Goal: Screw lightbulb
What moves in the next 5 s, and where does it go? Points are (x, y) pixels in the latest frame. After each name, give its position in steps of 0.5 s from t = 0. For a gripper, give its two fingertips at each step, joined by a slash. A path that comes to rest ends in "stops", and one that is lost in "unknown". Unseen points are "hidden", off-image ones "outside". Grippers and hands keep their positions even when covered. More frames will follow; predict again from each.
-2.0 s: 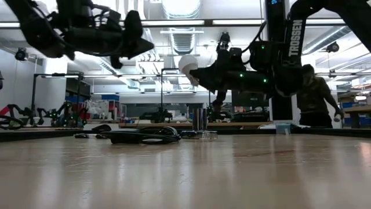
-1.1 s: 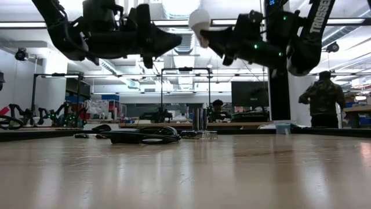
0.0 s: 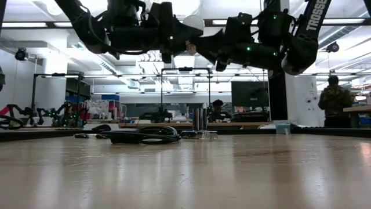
white light bulb: (193, 33) (190, 36) (187, 57) (190, 54) (192, 50) (192, 50) (196, 60) (202, 73) (207, 87) (199, 98) (195, 97)
robot's left gripper: (200, 40)/(202, 32) (196, 44)/(200, 40) (191, 72)/(194, 71) (195, 66)/(198, 64) (198, 60)/(201, 58) (198, 61)/(201, 59) (194, 70)/(197, 68) (189, 81)/(193, 80) (185, 71)/(190, 70) (187, 71)/(190, 70) (189, 80)/(192, 79)
robot's right gripper: (191, 43)/(191, 47) (194, 71)/(197, 75) (212, 61)/(216, 64) (197, 47)/(201, 52) (189, 49)/(192, 53) (189, 47)/(193, 52) (191, 49)/(195, 54) (202, 72)/(207, 77) (204, 83)/(208, 88) (196, 97)/(201, 100) (196, 99)/(200, 102)

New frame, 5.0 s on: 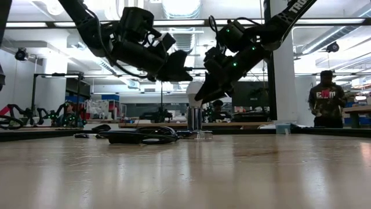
white light bulb: (195, 97) (194, 96) (201, 107) (208, 118) (214, 127) (218, 127) (231, 127) (236, 122) (232, 99) (223, 75) (213, 51)
robot's left gripper: (189, 80)/(192, 79) (191, 77)/(193, 77) (191, 77)/(192, 77) (190, 78)/(192, 78) (190, 79)/(191, 79) (188, 84)/(190, 84) (188, 84)/(190, 84) (188, 84)/(190, 84) (195, 81)/(196, 80) (203, 58)/(208, 53) (203, 47)/(210, 36)
robot's right gripper: (196, 99)/(200, 102) (196, 99)/(199, 101) (201, 104)/(205, 107) (210, 103)/(214, 104) (211, 104)/(218, 107) (210, 125)/(215, 126) (221, 131)/(223, 131) (223, 136)/(224, 136) (210, 88)/(211, 90) (204, 33)/(204, 37) (198, 30)/(199, 33)

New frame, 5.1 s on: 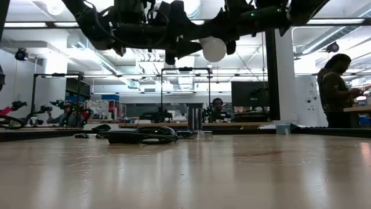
white light bulb: (211, 46) (207, 45) (206, 47) (204, 40) (188, 13) (181, 3) (179, 1) hidden (87, 88) (51, 110) (24, 128)
robot's left gripper: (205, 44)/(211, 33) (207, 40)/(211, 31) (207, 40)/(210, 32) (205, 36)/(208, 30) outside outside outside outside outside (155, 26)/(154, 25) (106, 80)/(106, 80)
robot's right gripper: (196, 32)/(197, 36) (192, 27)/(192, 31) (192, 24)/(193, 32) (198, 16)/(199, 23) (219, 2)/(218, 7) (193, 1)/(192, 11) outside/(176, 7) outside/(178, 0) outside/(169, 9) (178, 51)/(180, 59) (176, 58)/(178, 65)

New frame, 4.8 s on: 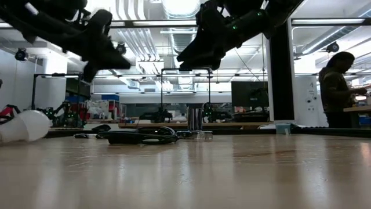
white light bulb: (23, 127) (25, 129) (23, 130) (16, 130) (16, 129) (29, 128) (49, 129) (64, 128) (71, 126) (78, 124) (110, 95)
robot's left gripper: (129, 68)/(130, 67) (80, 72)/(80, 72) (17, 96)/(17, 97) outside outside (23, 115)/(29, 122) (41, 115)/(50, 121) (48, 115)/(59, 120) (38, 145)/(46, 148) (56, 135)/(60, 137) (128, 74)/(129, 77)
robot's right gripper: (179, 60)/(180, 67) (177, 60)/(179, 67) (176, 59)/(178, 66) (176, 59)/(178, 66) (176, 59)/(178, 66) (177, 62)/(180, 68) (178, 64)/(181, 70) (178, 64)/(181, 70) (178, 64)/(181, 71) (179, 66)/(182, 72) (175, 48)/(176, 56)

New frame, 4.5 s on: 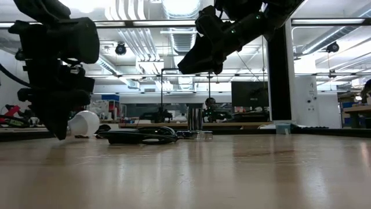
white light bulb: (78, 124) (110, 95) (141, 65) (162, 48) (167, 48) (171, 49) (178, 54) (189, 66) (199, 78) (198, 85) (197, 92)
robot's left gripper: (56, 135)/(60, 137) (128, 74)/(129, 77) (134, 76)/(134, 79) (147, 63)/(148, 67) (156, 56)/(158, 59) (155, 58)/(158, 63) (152, 65)/(154, 69) (154, 65)/(156, 68) (156, 64)/(159, 67) (157, 64)/(161, 67) (169, 70)/(171, 71)
robot's right gripper: (179, 66)/(182, 72) (175, 48)/(176, 56) (171, 32)/(172, 40) (169, 37)/(171, 46) (166, 39)/(169, 48) (166, 41)/(169, 48) (185, 70)/(191, 76) (199, 71)/(204, 78) (198, 79)/(203, 85) (194, 95)/(199, 99) (197, 96)/(202, 100)

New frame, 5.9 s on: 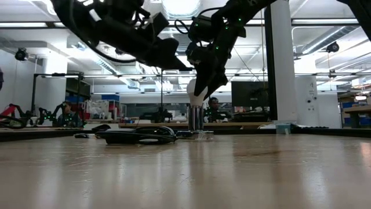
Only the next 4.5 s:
robot's left gripper: (181, 68)/(184, 69) (192, 74)/(194, 74) (192, 77)/(194, 77) (192, 77)/(193, 77) (192, 78)/(193, 78) (191, 78)/(193, 78) (191, 78)/(193, 78) (191, 77)/(194, 78) (189, 67)/(192, 67) (186, 79)/(187, 79)
robot's right gripper: (196, 95)/(201, 99) (195, 94)/(200, 99) (195, 93)/(200, 98) (200, 87)/(205, 93) (209, 78)/(213, 83) (204, 74)/(207, 76) (203, 71)/(203, 71) (200, 79)/(200, 79) stops

